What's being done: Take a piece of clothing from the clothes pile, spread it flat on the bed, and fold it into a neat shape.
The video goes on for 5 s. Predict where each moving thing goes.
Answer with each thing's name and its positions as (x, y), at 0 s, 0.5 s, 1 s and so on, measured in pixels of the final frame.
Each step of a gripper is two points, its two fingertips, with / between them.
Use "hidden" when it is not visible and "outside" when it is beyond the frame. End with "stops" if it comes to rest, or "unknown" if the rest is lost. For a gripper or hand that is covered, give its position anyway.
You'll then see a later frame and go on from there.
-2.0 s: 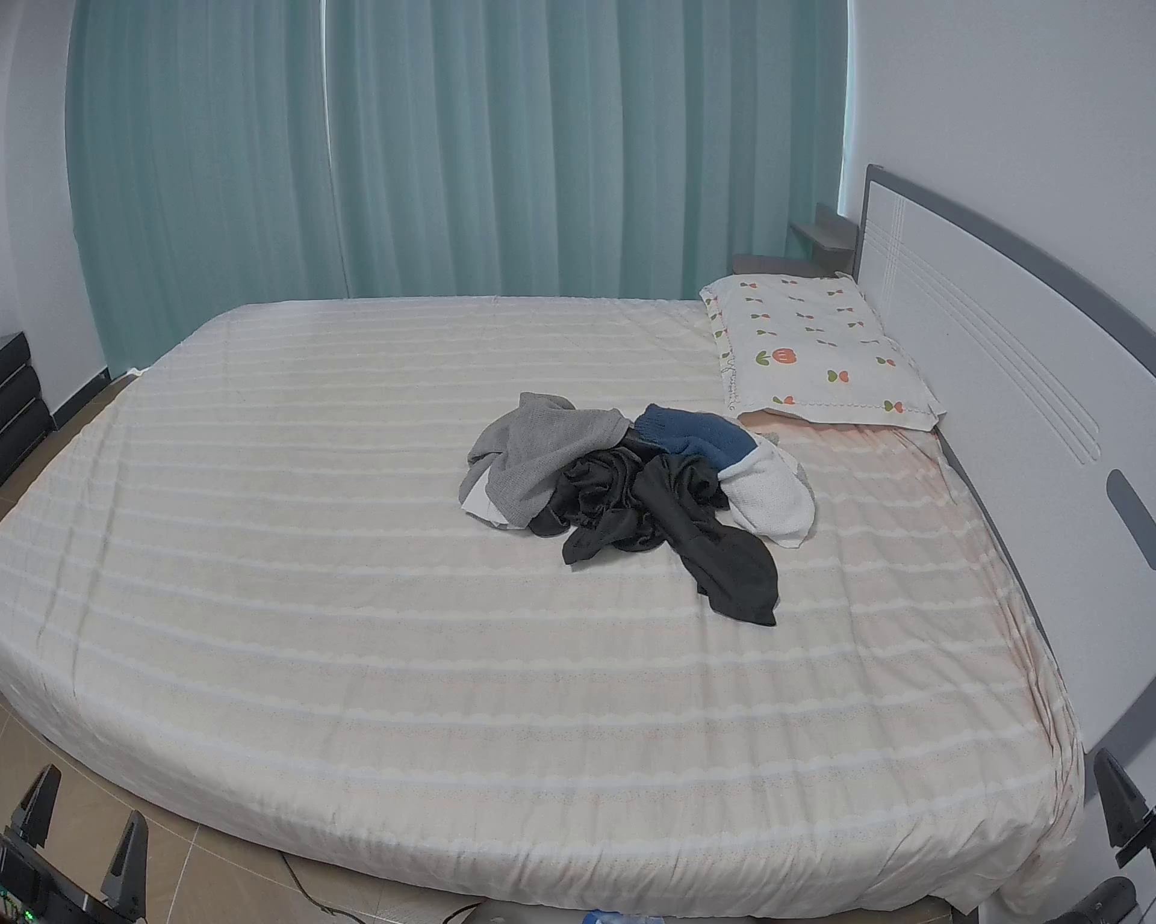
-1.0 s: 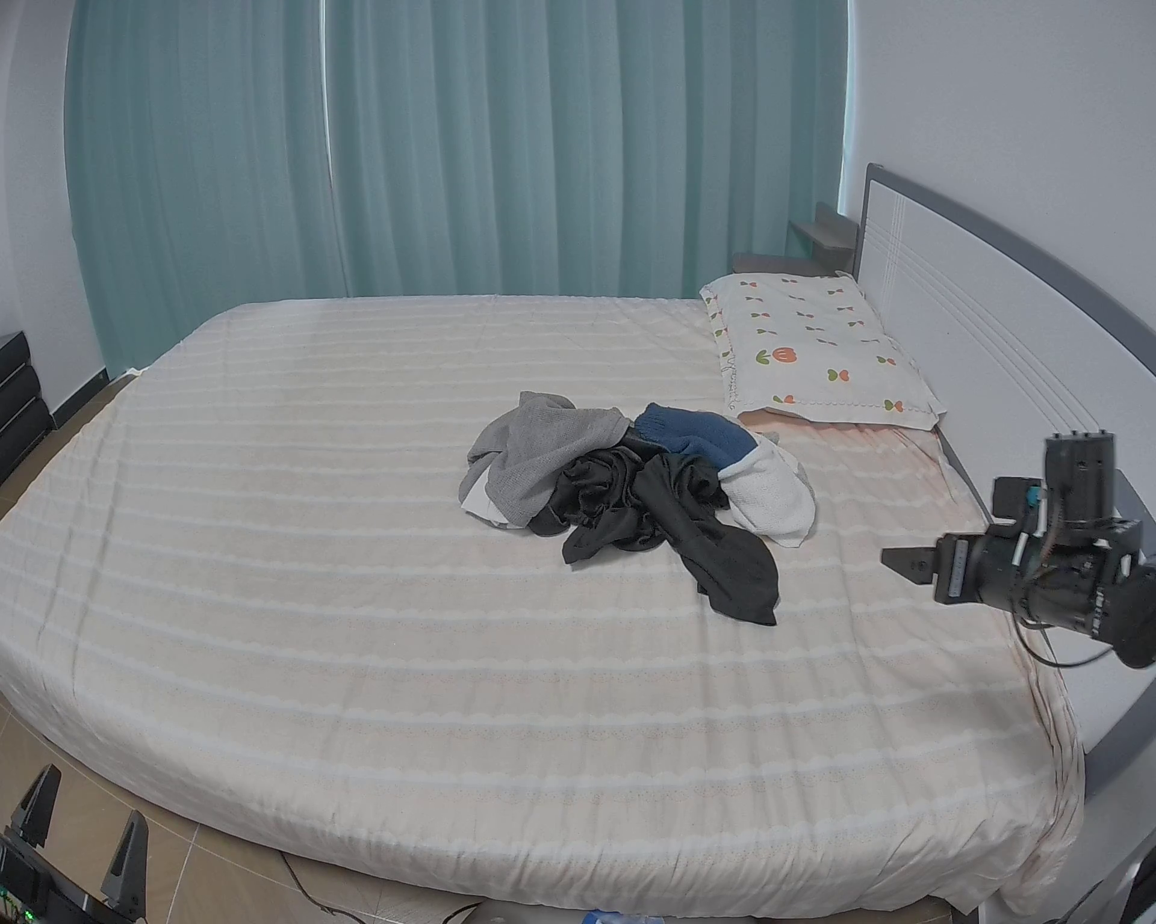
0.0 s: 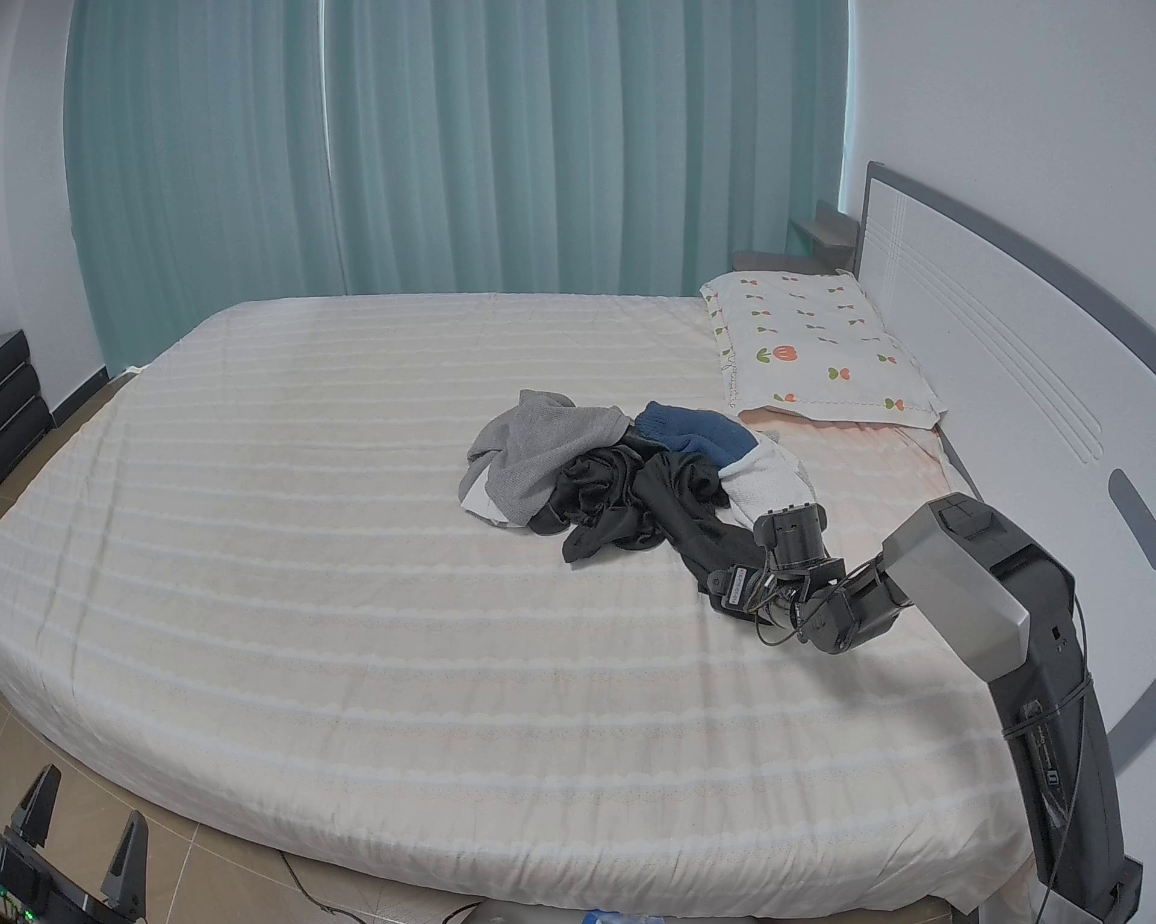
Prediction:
black T-shirt: (672, 523) (670, 522) (663, 514) (683, 541) (703, 568) (720, 586) (731, 588) (736, 588) (740, 587) (744, 586) (749, 585)
robot's left gripper: (58, 770)/(139, 815) (58, 770)/(139, 815) (58, 770)/(139, 815) (59, 770)/(140, 815) (56, 767)/(138, 814) (7, 658)/(79, 713) (172, 663)/(260, 715) (332, 649)/(428, 672) (462, 630)/(553, 643) (517, 619)/(599, 628) (551, 611)/(630, 620)
robot's right gripper: (716, 571)/(782, 585) (736, 588)/(741, 589) (741, 573)/(745, 574) (779, 541)/(783, 544) (816, 520)/(819, 521) (824, 506)/(826, 508) (842, 481)/(844, 482) (853, 473)/(855, 474) (861, 473)/(863, 475) (881, 459)/(882, 461) (885, 449)/(887, 451)

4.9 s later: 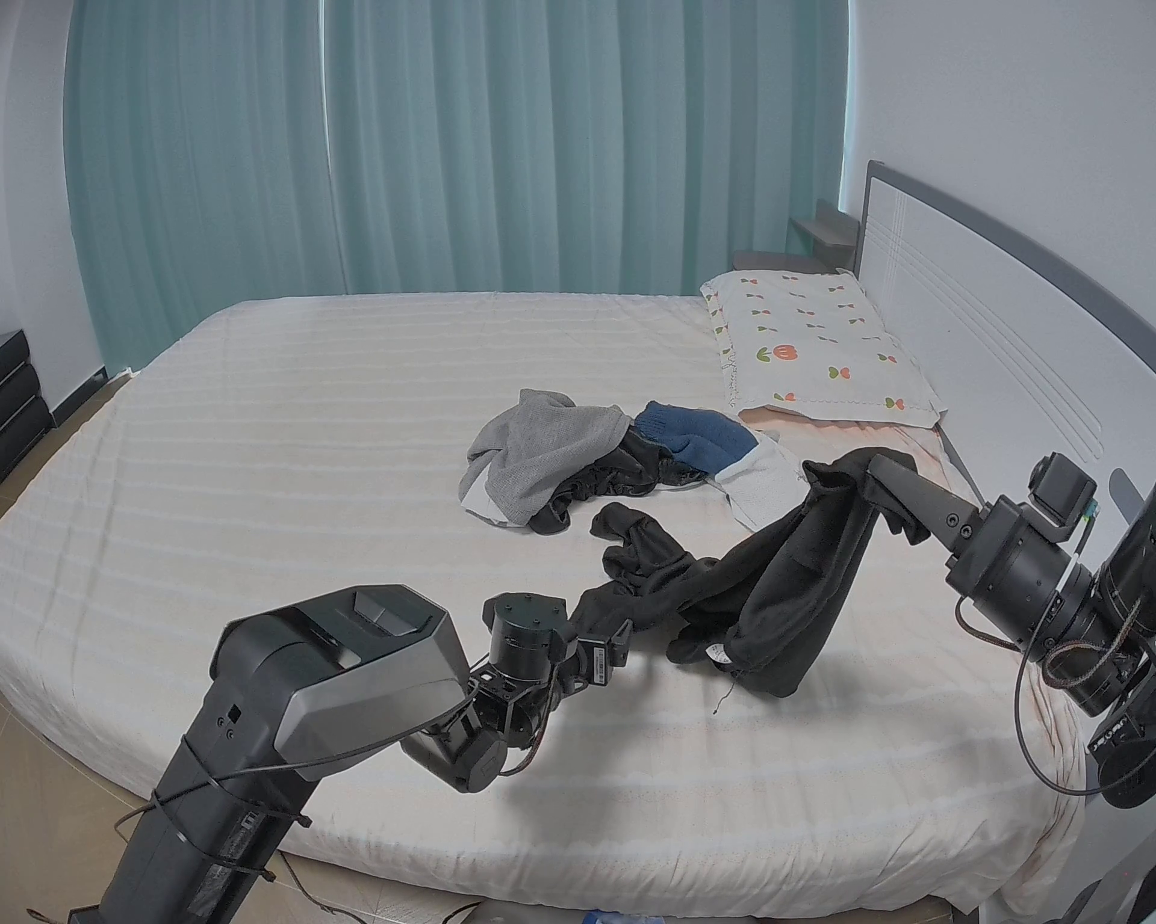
black T-shirt: (748, 585) (753, 588) (759, 592) (763, 593) (767, 594) (760, 607) (744, 590) (695, 570) (679, 621) (672, 619) (667, 617)
robot's left gripper: (544, 615)/(623, 625) (574, 638)/(654, 652) (553, 658)/(635, 672) (556, 652)/(641, 669) (573, 623)/(656, 633) (588, 638)/(594, 638) (512, 564)/(518, 563) (406, 550)/(411, 546) (370, 618)/(374, 615) (370, 645)/(374, 642) (369, 628)/(373, 624)
robot's right gripper: (885, 451)/(887, 453) (873, 445)/(875, 446) (889, 424)/(890, 427) (885, 427)/(887, 429) (888, 418)/(889, 420) (894, 423)/(895, 425) (878, 425)/(881, 428) (933, 378)/(935, 381) (892, 473)/(895, 476) (885, 478)/(888, 481) (878, 481)/(881, 483)

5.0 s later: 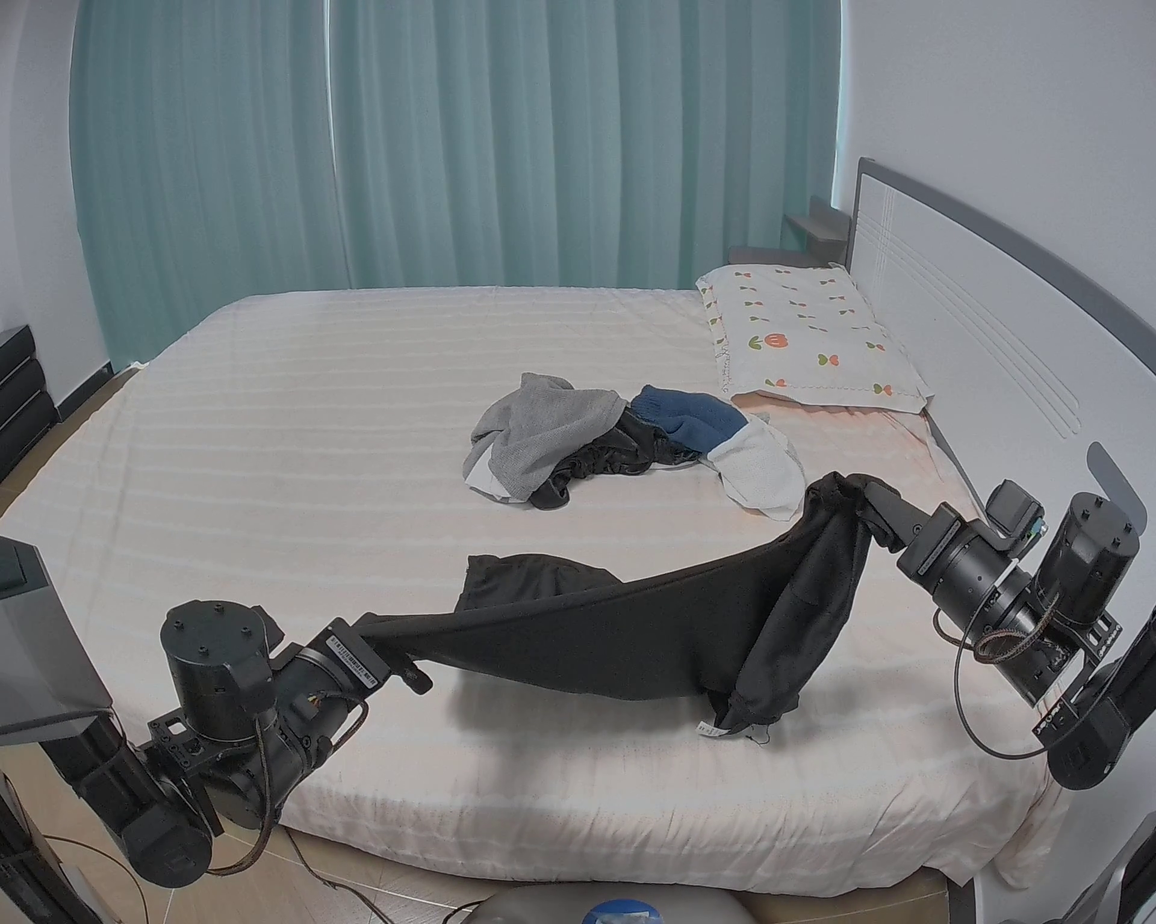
black T-shirt: (667, 617) (668, 613) (670, 608) (671, 611) (672, 614) (670, 614) (672, 614) (679, 606) (686, 597) (692, 534) (643, 495)
robot's left gripper: (369, 628)/(373, 624) (357, 608)/(361, 604) (345, 591)/(349, 587) (342, 590)/(346, 586) (338, 587)/(342, 584) (338, 588)/(342, 584) (340, 591)/(345, 587) (345, 595)/(349, 591) (358, 592)/(363, 589) (323, 553)/(327, 549) (286, 439)/(290, 434)
robot's right gripper: (878, 481)/(881, 483) (880, 474)/(883, 476) (889, 451)/(891, 455) (890, 443)/(892, 447) (886, 449)/(889, 452) (883, 449)/(886, 452) (882, 450)/(885, 454) (882, 462)/(885, 465) (922, 409)/(925, 413) (1012, 282)/(1013, 287) (997, 159)/(1000, 165)

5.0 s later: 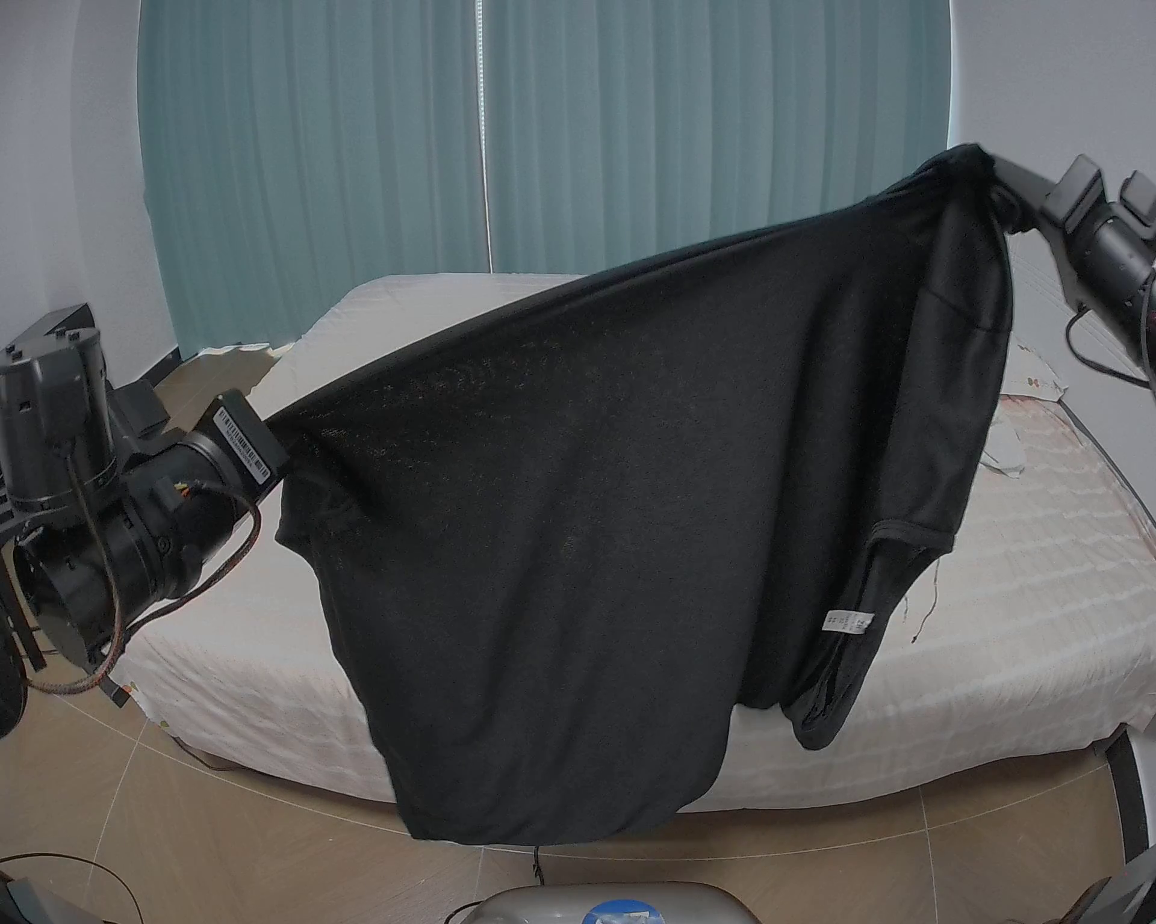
black T-shirt: (643, 495) (628, 560) (612, 626) (614, 671) (610, 704) (610, 704) (610, 704) (610, 704) (610, 704) (613, 701) (618, 697)
robot's left gripper: (286, 439)/(290, 434) (354, 433)/(359, 429) (400, 477)/(404, 473) (435, 538)/(442, 531) (412, 620)/(466, 570) (376, 627)/(428, 574) (360, 691)/(406, 631) (356, 690)/(397, 626) (357, 695)/(398, 632) (357, 699)/(400, 637) (358, 702)/(401, 641)
robot's right gripper: (997, 159)/(1000, 165) (897, 242)/(901, 246) (827, 337)/(831, 340) (787, 448)/(794, 452) (758, 513)/(815, 536) (793, 490)/(844, 523) (747, 558)/(806, 582) (714, 570)/(779, 583) (744, 587)/(750, 587) (795, 556)/(799, 557) (852, 521)/(855, 522)

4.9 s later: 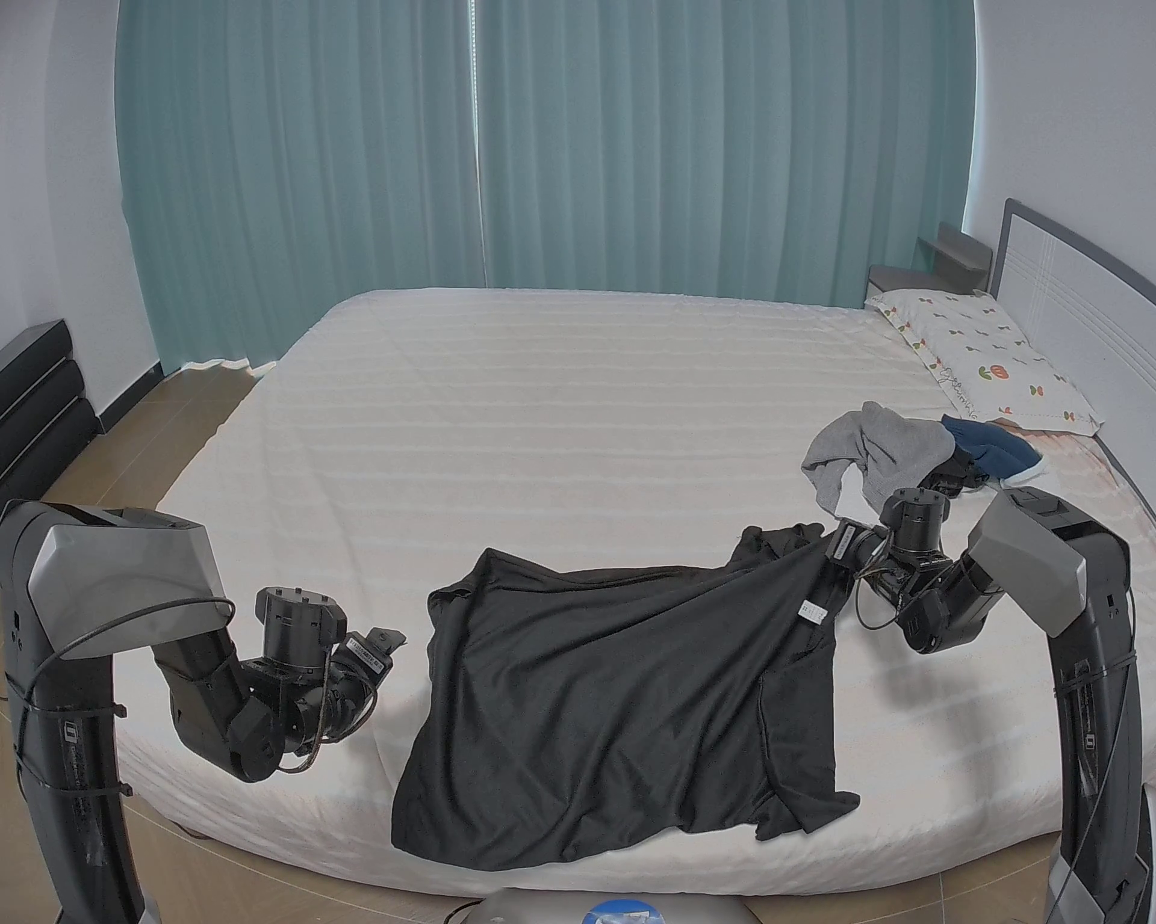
robot's right gripper: (846, 522)/(848, 524) (830, 516)/(877, 541) (761, 601)/(823, 609) (741, 670)/(807, 659) (757, 680)/(797, 670) (809, 655)/(812, 655) (871, 642)/(874, 642) (929, 656)/(932, 656) (913, 632)/(957, 646) (880, 614)/(916, 650) (874, 620)/(904, 664)

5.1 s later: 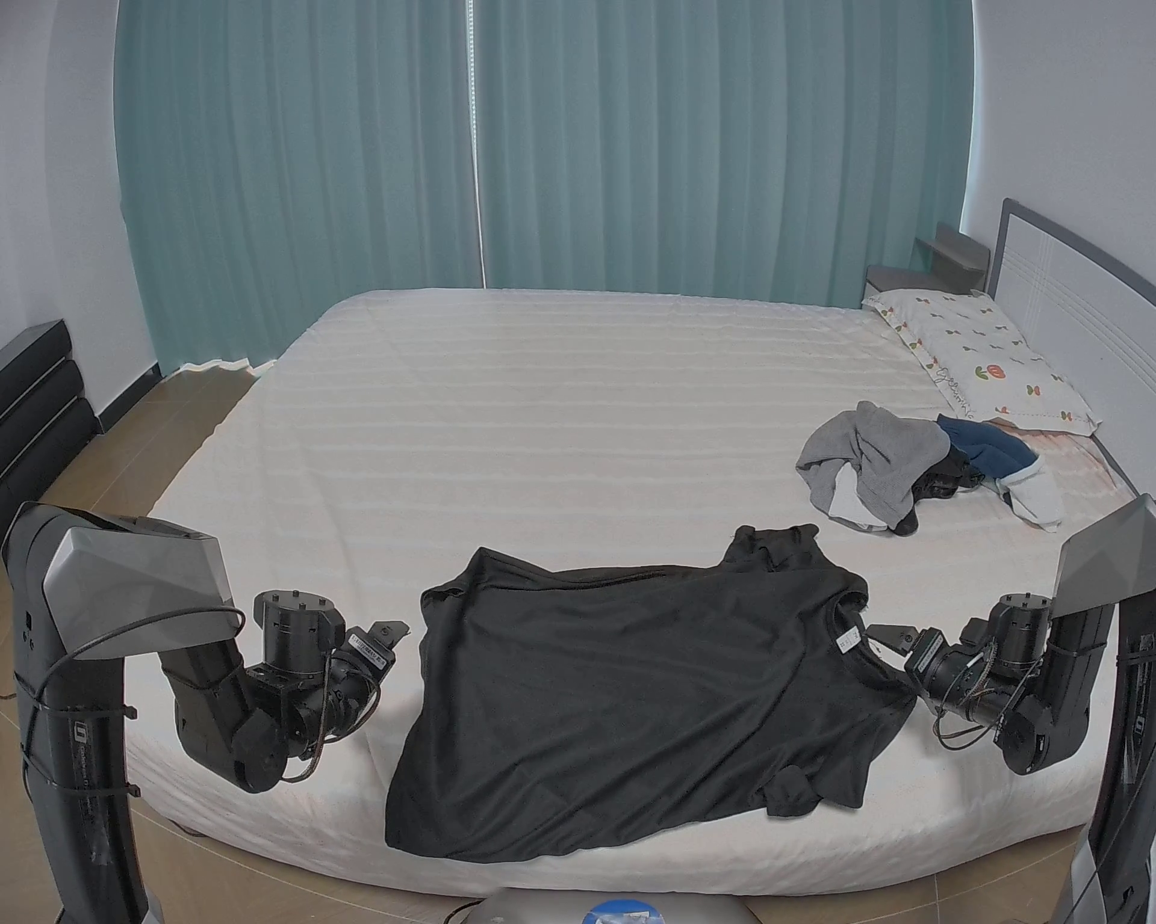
black T-shirt: (627, 693) (605, 698) (596, 706) (596, 722) (596, 722) (596, 722) (596, 724) (589, 693) stops
robot's left gripper: (363, 692)/(404, 630) (354, 687)/(392, 624) (351, 686)/(387, 621) (349, 674)/(389, 612) (363, 627)/(412, 575) (369, 632)/(424, 593) (395, 605)/(400, 601) (351, 523)/(353, 520) (347, 540)/(351, 535) (326, 593)/(367, 542) (332, 641)/(378, 589)
robot's right gripper: (874, 623)/(903, 667) (871, 631)/(900, 675) (866, 637)/(896, 681) (861, 645)/(892, 688) (855, 650)/(888, 693) (849, 659)/(883, 701) (847, 661)/(881, 703) (846, 662)/(880, 703) stops

